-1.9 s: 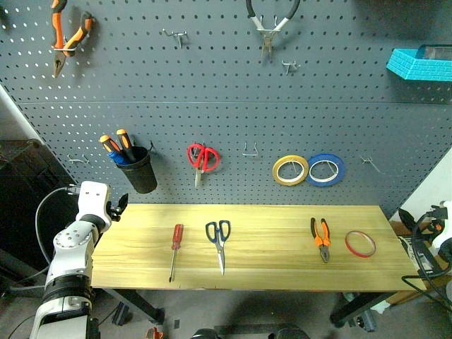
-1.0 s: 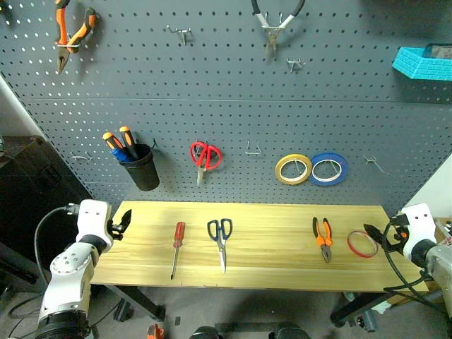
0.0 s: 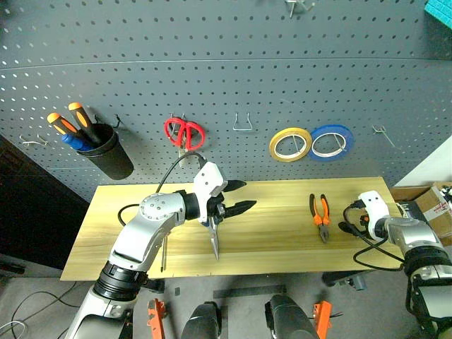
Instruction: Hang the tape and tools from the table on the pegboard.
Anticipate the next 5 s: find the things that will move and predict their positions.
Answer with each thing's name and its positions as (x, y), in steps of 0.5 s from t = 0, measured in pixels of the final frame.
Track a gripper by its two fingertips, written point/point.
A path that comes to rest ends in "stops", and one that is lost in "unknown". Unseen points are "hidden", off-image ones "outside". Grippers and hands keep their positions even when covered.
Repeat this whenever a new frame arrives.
red tape roll: (359, 222) (360, 223) (400, 213) (403, 156) (379, 140) (367, 138) (364, 136) (361, 135) (357, 133) (363, 136) (368, 138)
orange and black pliers: (321, 218) (322, 218) (321, 217) (320, 215) (319, 215) (317, 212) (316, 211) (313, 208) (311, 206) (275, 139) (237, 66)
left gripper: (246, 184)/(257, 202) (250, 191)/(258, 210) (266, 192)/(275, 213) (283, 183)/(292, 206) (272, 172)/(283, 192) (239, 180)/(246, 199) (230, 183)/(237, 202) (226, 183)/(234, 202) (222, 184)/(231, 201) (188, 168)/(202, 181) (170, 157)/(188, 168)
right gripper: (338, 225)/(363, 218) (349, 226)/(360, 220) (387, 223)/(395, 220) (383, 164)/(391, 162) (369, 152)/(377, 150) (331, 189)/(353, 187) (316, 199)/(337, 196) (312, 205)/(327, 203) (308, 211)/(316, 210) (273, 153)/(280, 150) (237, 89)/(244, 86)

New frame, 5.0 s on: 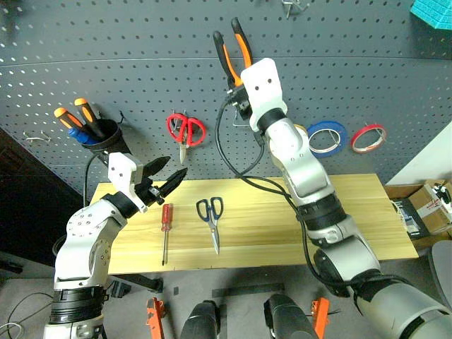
red tape roll: (368, 138) (365, 137) (362, 136) stops
orange and black pliers: (237, 66) (234, 76) (232, 86) (235, 103) (236, 112) (234, 111) (235, 110) stops
left gripper: (170, 157)/(188, 168) (178, 152)/(196, 164) (186, 148)/(203, 160) (192, 165)/(208, 175) (198, 189)/(215, 196) (198, 216)/(217, 219) (202, 223)/(216, 222) (207, 222)/(218, 218) (211, 222)/(222, 215) (213, 222)/(228, 215) (215, 222)/(223, 218)
right gripper: (237, 89)/(244, 86) (233, 97)/(240, 94) (229, 105)/(237, 102) (237, 147)/(252, 136) (244, 190)/(268, 169) (257, 216)/(276, 196) (260, 218)/(279, 198) (261, 217)/(279, 197) (263, 218)/(280, 198) stops

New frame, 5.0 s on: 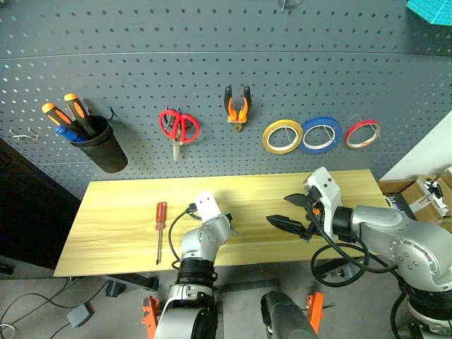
blue-handled scissors: (210, 216) (201, 211) (193, 203) (181, 181) (177, 149) (178, 141) (178, 138) (178, 136) (176, 136) (176, 135) (181, 132)
red-handled screwdriver: (160, 231) (157, 232) (157, 232) (162, 230) (161, 230) (161, 230) (161, 230) (159, 230) (157, 230) (145, 217) (105, 112)
left gripper: (215, 222)/(223, 218) (202, 220)/(208, 218) (188, 216)/(194, 216) (173, 196)/(178, 196) (172, 168)/(177, 169) (166, 180)/(176, 181) (157, 203)/(174, 203) (153, 220)/(171, 219) (156, 221)/(166, 222) (145, 210)/(152, 210) (104, 108)/(112, 108)
right gripper: (266, 217)/(284, 198) (268, 215)/(286, 197) (266, 212)/(285, 194) (258, 203)/(278, 179) (254, 193)/(275, 168) (250, 197)/(271, 175) (246, 206)/(267, 186) (234, 208)/(255, 187) (222, 207)/(243, 183) (225, 200)/(245, 171) (226, 183)/(245, 148)

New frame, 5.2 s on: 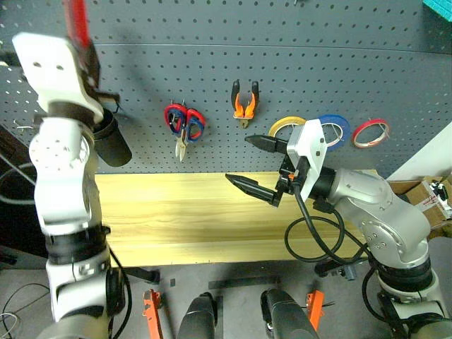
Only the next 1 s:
red-handled screwdriver: (84, 48) (83, 81) (97, 112)
left gripper: (81, 45)/(91, 44) (78, 67)/(86, 65) (79, 82)/(136, 76)
right gripper: (225, 174)/(244, 138) (226, 166)/(246, 131) (249, 163)/(270, 132)

